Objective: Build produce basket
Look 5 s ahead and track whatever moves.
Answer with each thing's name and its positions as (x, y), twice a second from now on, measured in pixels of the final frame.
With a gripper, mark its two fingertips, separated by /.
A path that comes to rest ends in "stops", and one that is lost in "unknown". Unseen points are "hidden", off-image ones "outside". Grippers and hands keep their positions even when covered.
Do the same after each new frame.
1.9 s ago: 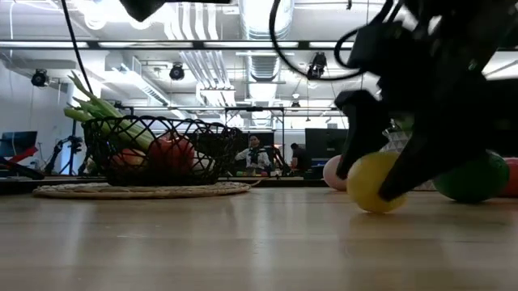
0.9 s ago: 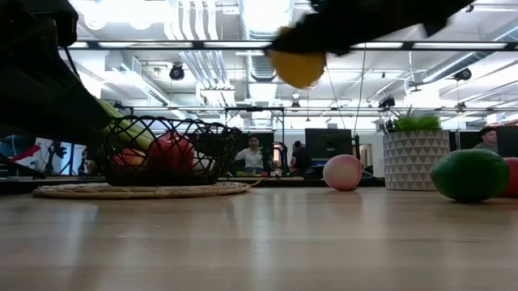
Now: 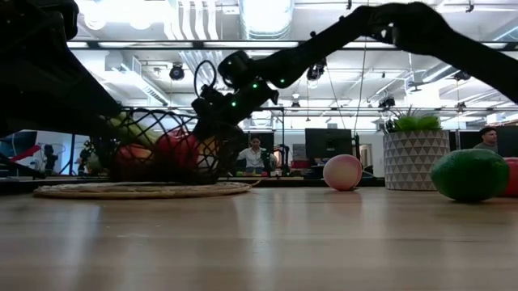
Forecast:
green avocado: (469, 175) (469, 175) (469, 175) (469, 175) (469, 175) (472, 175) (479, 175) (438, 154) (307, 102) (200, 91) (178, 130)
robot's left gripper: (111, 130)/(117, 113) (111, 130)/(117, 113) (133, 111)/(139, 92) (183, 119)/(195, 108) (197, 130)/(210, 121) (196, 133)/(209, 124) (196, 134)/(208, 125) (196, 134)/(208, 125) (196, 135)/(209, 126) (133, 15)/outside (118, 12)/outside
robot's right gripper: (189, 145)/(197, 146) (188, 110)/(197, 112) (259, 68)/(258, 71) (404, 88)/(395, 93) (434, 109)/(423, 116) (452, 138)/(446, 140) (478, 169)/(468, 164) (489, 172)/(471, 170) (272, 49)/(274, 68) (185, 95)/(198, 95) (168, 134)/(184, 128)

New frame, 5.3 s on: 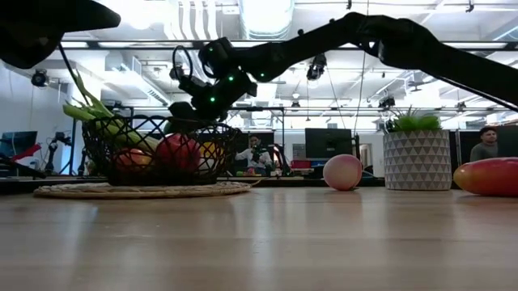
green avocado: (179, 130) (176, 119) (185, 120) (192, 127) (197, 131) (200, 134) stops
robot's left gripper: (118, 16)/outside (120, 17)/outside (123, 17)/outside (122, 26)/outside (131, 32)/(128, 0) outside (150, 42)/(159, 31) (184, 62)/(194, 54) (221, 89)/(235, 87) (231, 106)/(246, 104) (233, 107)/(248, 104)
robot's right gripper: (170, 137)/(187, 130) (168, 109)/(182, 104) (184, 121)/(196, 118) (184, 133)/(192, 127) (186, 136)/(195, 127) (186, 125)/(189, 118) (211, 99)/(210, 97) (287, 67)/(278, 72) (419, 92)/(423, 101) (472, 143)/(478, 131) (496, 178)/(489, 157)

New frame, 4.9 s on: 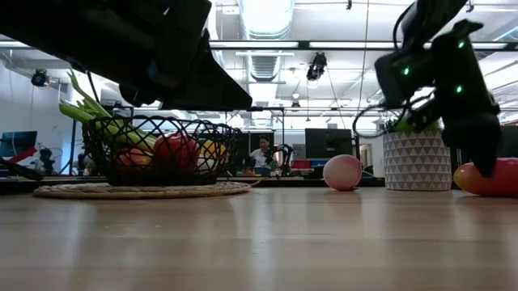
red-orange mango: (498, 177) (488, 177) (401, 120) (341, 74) (334, 69) (326, 67) (325, 70) (321, 73) (287, 65) (254, 57) (199, 71)
robot's left gripper: (233, 106)/(247, 104) (235, 106)/(249, 103) (239, 94)/(253, 89) (267, 90)/(282, 82) (296, 103)/(319, 79) (297, 99)/(332, 87) (304, 93)/(343, 84) (314, 92)/(343, 85) (300, 116)/(327, 118) (254, 98)/(275, 100) (196, 59)/(209, 52)
robot's right gripper: (490, 171)/(485, 151) (501, 197)/(488, 180) (367, 147)/(363, 151) (337, 31)/(321, 57) (322, 50)/(315, 70) (314, 55)/(317, 72) (309, 54)/(312, 71) (313, 63)/(311, 81) (319, 62)/(313, 80) (335, 40)/(333, 60) (353, 93)/(350, 114)

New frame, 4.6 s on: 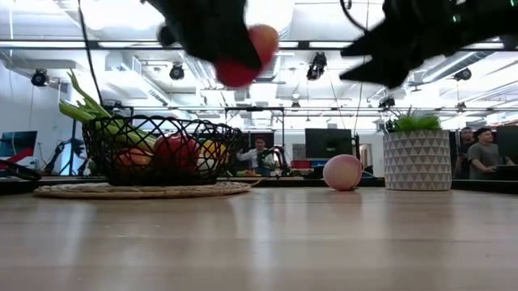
red-orange mango: (247, 56) (187, 75) (151, 97) (138, 112) (136, 122) (135, 132) (133, 134) (135, 131) (141, 122) (144, 113) (130, 103)
robot's left gripper: (239, 72)/(257, 72) (180, 73)/(192, 70) (135, 105)/(139, 105) (126, 127)/(127, 127) (125, 131)/(131, 127) (145, 107)/(156, 100) (141, 132)/(157, 136) (152, 124)/(163, 127) (171, 87)/(185, 84) (157, 99)/(174, 97) (142, 91)/(157, 86)
robot's right gripper: (341, 53)/(339, 74) (351, 94)/(349, 116) (344, 106)/(343, 125) stops

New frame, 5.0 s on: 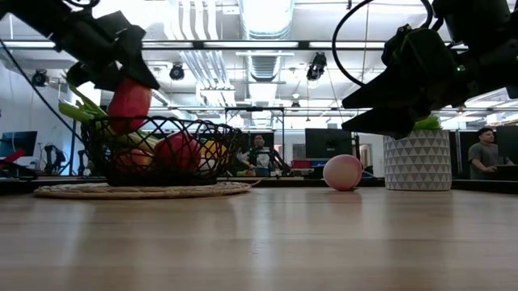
red-orange mango: (130, 103) (129, 124) (129, 145) stops
pink peach: (342, 172) (342, 172) (342, 172) (342, 172) (342, 172) (342, 172) (342, 172) (342, 172) (317, 150) (317, 100) (317, 51)
robot's left gripper: (142, 91)/(157, 86) (132, 109)/(147, 101) (140, 91)/(155, 81) (166, 86)/(173, 82) (240, 51)/(246, 43) (310, 75)/(321, 68) (341, 76)/(354, 69) (340, 74)/(354, 68) (282, 27)/(292, 33) (265, 5)/(290, 7) (272, 46)/(287, 45)
robot's right gripper: (344, 106)/(343, 126) (344, 106)/(343, 126) (344, 106)/(343, 126) (341, 108)/(345, 123) (363, 126)/(375, 135) (352, 134)/(355, 126) (338, 169)/(335, 154) (339, 176)/(334, 165) (311, 140)/(312, 147) (312, 67)/(298, 91) (324, 15)/(300, 45)

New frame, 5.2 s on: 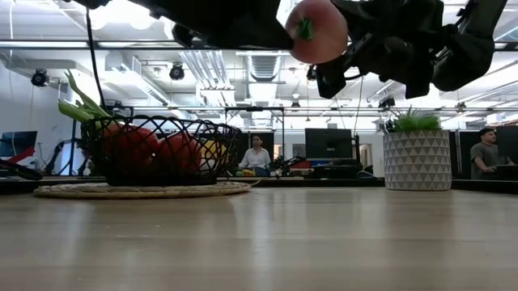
pink peach: (316, 31) (315, 32) (315, 32) (315, 32) (312, 49) (308, 78) (259, 71) (208, 46) (172, 110) (167, 124) (164, 133)
robot's left gripper: (277, 47)/(288, 47) (282, 30)/(292, 28) (277, 32)/(287, 30) (280, 36)/(288, 35) (289, 34)/(289, 34) (288, 53)/(288, 53) (273, 13)/(273, 13) (220, 16)/(220, 16) (173, 94)/(173, 94) (162, 118)/(162, 118) (164, 122)/(164, 122)
robot's right gripper: (325, 12)/(300, 43) (324, 13)/(300, 43) (324, 14)/(300, 44) (324, 13)/(300, 44) (325, 16)/(298, 50) (325, 41)/(297, 78) (313, 112)/(312, 130) (342, 146)/(342, 159) stops

